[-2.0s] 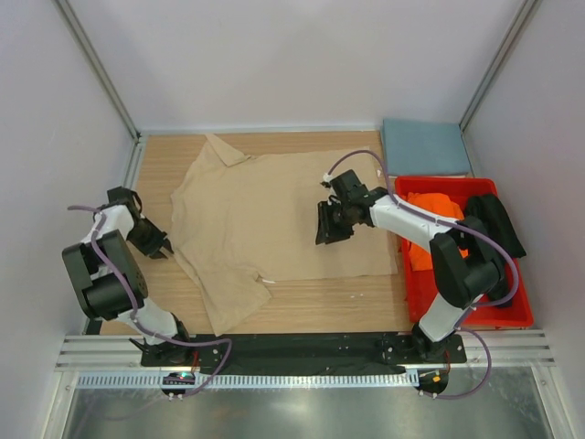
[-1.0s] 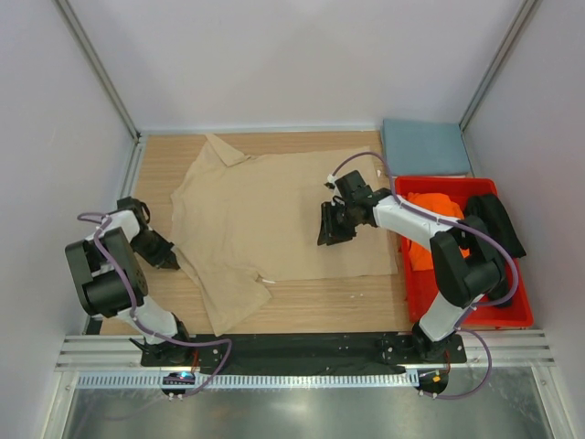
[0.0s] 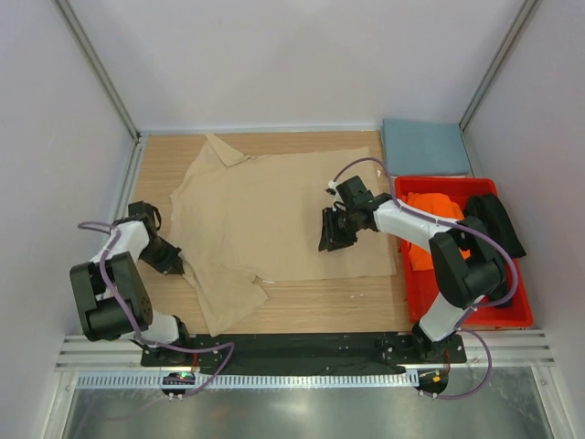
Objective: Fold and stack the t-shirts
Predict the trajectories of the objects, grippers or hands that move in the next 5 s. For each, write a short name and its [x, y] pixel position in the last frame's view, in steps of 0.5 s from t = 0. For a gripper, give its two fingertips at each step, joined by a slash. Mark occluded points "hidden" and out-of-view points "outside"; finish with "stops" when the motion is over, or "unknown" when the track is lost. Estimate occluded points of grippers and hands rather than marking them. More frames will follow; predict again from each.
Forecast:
beige t-shirt: [271, 223] [264, 229] [262, 222] [260, 214] [260, 211] [261, 209] stops
robot's left gripper: [181, 273]/[181, 273] [166, 279]/[173, 270] [182, 275]/[188, 267] [173, 230]/[181, 221] [173, 287]/[179, 277] [174, 298]/[180, 287] [179, 292]/[180, 289] [179, 283]/[179, 283] [182, 275]/[182, 275] [184, 272]/[184, 272] [185, 267]/[185, 267]
robot's right gripper: [320, 249]/[328, 249] [320, 249]/[328, 249] [323, 243]/[331, 244] [317, 215]/[326, 216] [324, 222]/[337, 222] [329, 235]/[342, 236] [336, 243]/[349, 244] [356, 257]/[367, 262] [360, 254]/[370, 267] [355, 260]/[363, 270] [356, 260]/[361, 268]

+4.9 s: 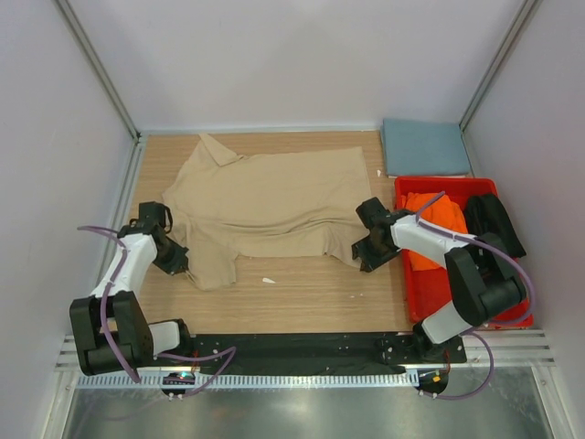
beige t-shirt: [262, 209] [263, 197] [259, 182] [252, 144] [228, 159] [235, 218] [279, 258] [278, 246] [276, 234] [274, 223] [274, 223]
robot's left gripper: [185, 269]/[185, 269] [182, 254]/[182, 254] [161, 134]/[161, 134] [135, 49]/[135, 49] [42, 11]/[42, 11] [70, 34]/[70, 34] [192, 150]/[192, 150] [197, 141]/[197, 141] [194, 142]/[195, 142] [180, 144]/[193, 136] [194, 227]/[201, 222]
robot's right gripper: [356, 259]/[362, 269] [358, 260]/[358, 260] [361, 161]/[361, 161] [381, 96]/[381, 96] [429, 96]/[429, 96] [399, 133]/[399, 133] [357, 168]/[357, 168] [354, 153]/[354, 153] [356, 139]/[359, 140] [355, 130]/[369, 137] [343, 169]/[358, 173]

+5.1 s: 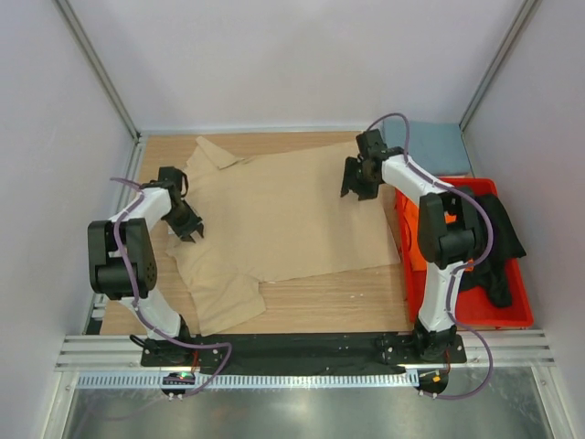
beige t-shirt: [274, 223] [268, 224] [259, 225] stops
robot's left gripper: [195, 240]/[201, 236] [174, 243]/[178, 239] [178, 199]/[185, 191] [211, 176]/[216, 166] [210, 169]/[212, 161] [211, 165]/[212, 163] [222, 124]/[223, 120] [218, 157]/[228, 146] [172, 261]/[179, 255] [176, 266]/[181, 260] [179, 245]/[188, 235]
robot's right gripper: [343, 195]/[359, 198] [333, 232]/[350, 234] [322, 211]/[340, 213] [334, 209]/[353, 212] [342, 209]/[360, 212] [346, 209]/[364, 214] [346, 209]/[364, 214] [346, 222]/[364, 226] [348, 241]/[366, 246] [348, 251]/[365, 254] [344, 221]/[364, 224]

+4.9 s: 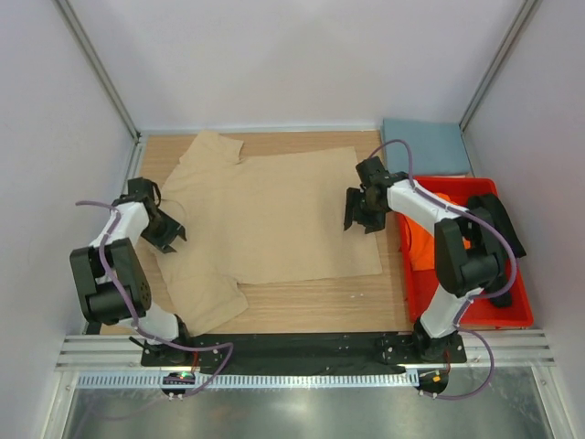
robot's left gripper: [176, 249]/[184, 240] [179, 226]/[189, 216] [180, 214]/[190, 204] [162, 215]/[177, 199] [168, 290]/[177, 276] [173, 292]/[178, 281] [174, 284]/[174, 283] [174, 283]/[174, 283] stops
robot's right gripper: [346, 229]/[365, 232] [340, 207]/[360, 209] [340, 200]/[359, 202] [345, 200]/[368, 202] [341, 227]/[365, 231] [347, 229]/[371, 233] [365, 236]/[387, 243] [378, 246]/[388, 250] [375, 257]/[386, 261] [375, 263]/[384, 266] [379, 265]/[379, 265]

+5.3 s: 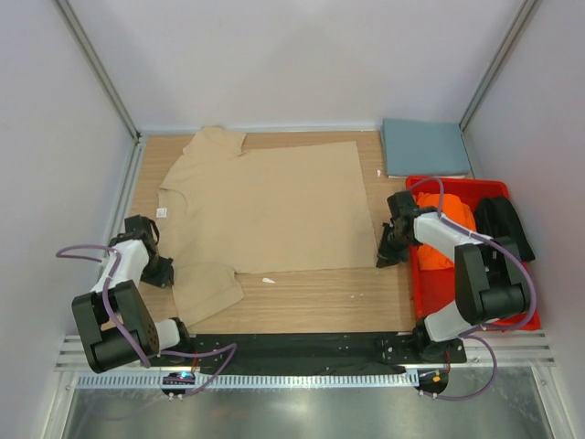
beige t-shirt: [259, 216] [259, 216] [259, 216] [258, 216] [257, 215] [256, 210] [255, 202] [254, 195] stops
robot's left gripper: [169, 285]/[169, 285] [169, 284]/[169, 284] [169, 285]/[169, 285] [169, 285]/[169, 285] [164, 278]/[164, 278] [159, 252]/[159, 252] [164, 226]/[164, 226] [168, 214]/[168, 214] [169, 209]/[169, 209] stops
robot's right gripper: [379, 265]/[379, 265] [373, 264]/[383, 267] [374, 264]/[381, 267] [376, 264]/[376, 264] [375, 264]/[375, 264] [375, 256]/[375, 256] [374, 240]/[374, 240] [373, 231]/[373, 231] [371, 214]/[371, 214] [366, 206]/[366, 206] [368, 205]/[368, 205]

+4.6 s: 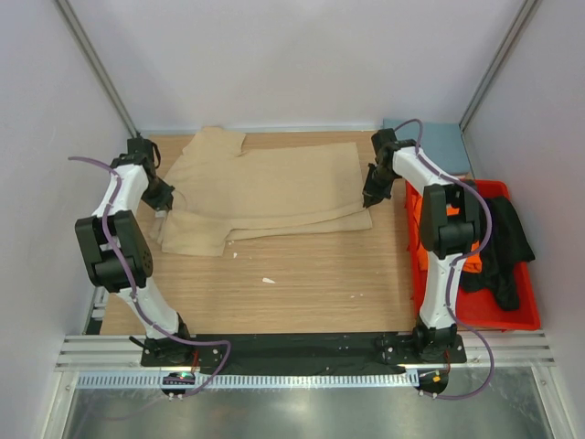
robot's left gripper: [169, 208]/[169, 208] [170, 207]/[170, 207] [169, 205]/[169, 205] [169, 203]/[169, 203] [170, 203]/[170, 203] [156, 207]/[166, 195] [169, 251]/[182, 238] [166, 246]/[176, 237] [173, 240]/[174, 239] [171, 219]/[171, 219] [193, 175]/[193, 175]
robot's right gripper: [367, 206]/[367, 206] [368, 204]/[368, 204] [368, 207]/[368, 207] [369, 205]/[369, 205] [367, 203]/[370, 204] [357, 195]/[371, 200] [332, 222]/[348, 228] [333, 224]/[350, 230] [333, 225]/[350, 231] [332, 226]/[349, 232] [327, 220]/[345, 227]

